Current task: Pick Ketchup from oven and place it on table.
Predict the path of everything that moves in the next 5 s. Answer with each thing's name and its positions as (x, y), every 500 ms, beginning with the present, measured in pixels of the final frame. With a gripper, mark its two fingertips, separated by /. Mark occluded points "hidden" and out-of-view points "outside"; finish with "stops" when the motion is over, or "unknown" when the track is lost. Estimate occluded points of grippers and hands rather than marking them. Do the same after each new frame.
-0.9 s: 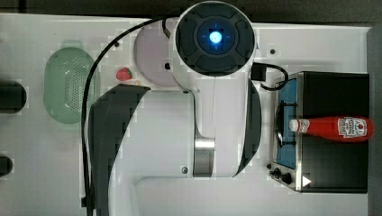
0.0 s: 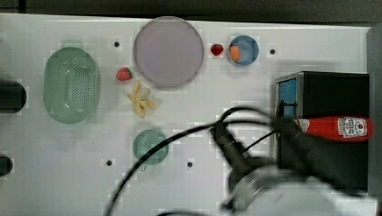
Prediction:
red ketchup bottle: (334, 128) (334, 128) (334, 128) (334, 128) (333, 123) (337, 117) (344, 116) (340, 125) (339, 102) (291, 91) hidden
gripper: (253, 181)/(223, 138) (306, 156)/(294, 118) (344, 154)/(339, 119) (380, 134)/outside (342, 139)/(342, 109) (343, 136)/(345, 108) (353, 129)/(357, 107) (353, 140)/(353, 116) (363, 114)/(360, 83) (287, 96)/(273, 66) (195, 98)/(179, 80)

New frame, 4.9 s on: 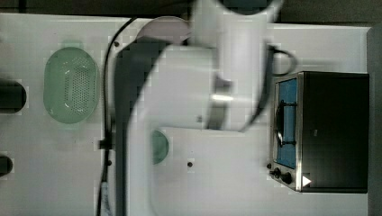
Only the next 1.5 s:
gripper: (210, 92)/(192, 70) (196, 115)/(182, 98) (212, 120)/(200, 103) (216, 129)/(202, 108)

